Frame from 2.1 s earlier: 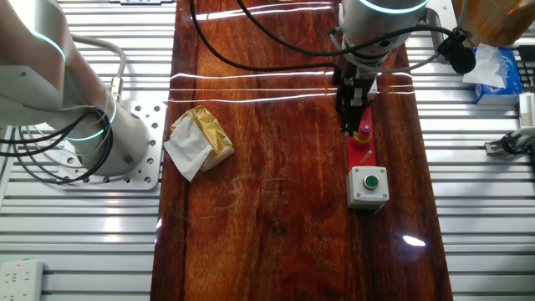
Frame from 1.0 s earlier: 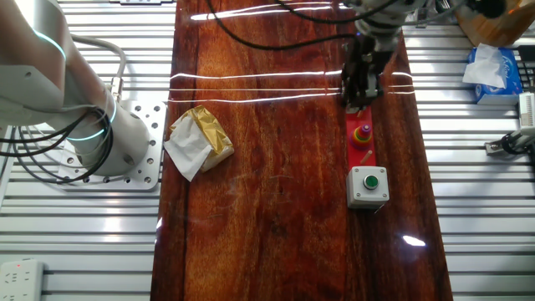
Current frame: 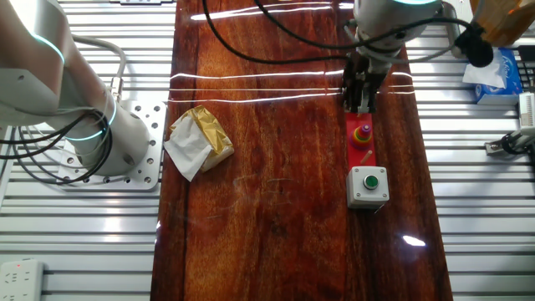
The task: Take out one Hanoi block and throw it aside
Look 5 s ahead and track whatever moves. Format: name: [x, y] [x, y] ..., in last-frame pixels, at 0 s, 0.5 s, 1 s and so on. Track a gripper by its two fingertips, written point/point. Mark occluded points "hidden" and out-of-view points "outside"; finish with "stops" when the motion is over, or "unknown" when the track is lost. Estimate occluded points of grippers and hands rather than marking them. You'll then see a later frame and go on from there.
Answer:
gripper: [349, 109]/[349, 109] [352, 120]/[352, 120] [358, 129]/[358, 129] [368, 130]/[368, 130] [366, 125]/[366, 125] [366, 126]/[366, 126] [366, 126]/[366, 126] [366, 125]/[366, 131] stops

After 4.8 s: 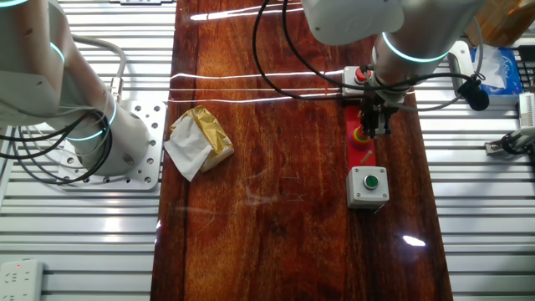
gripper: [365, 126]/[366, 134] [365, 127]/[366, 134] [365, 127]/[366, 135] [365, 128]/[366, 134] [365, 126]/[366, 133] [366, 124]/[367, 130] [366, 120]/[367, 126] [346, 123]/[346, 130] [326, 126]/[327, 133] [327, 126]/[328, 133] [326, 121]/[328, 137]

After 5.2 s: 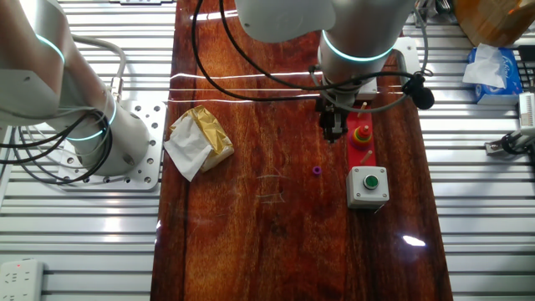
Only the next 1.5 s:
gripper: [326, 121]/[328, 137] [326, 121]/[328, 137] [329, 120]/[332, 136] [352, 112]/[356, 128]

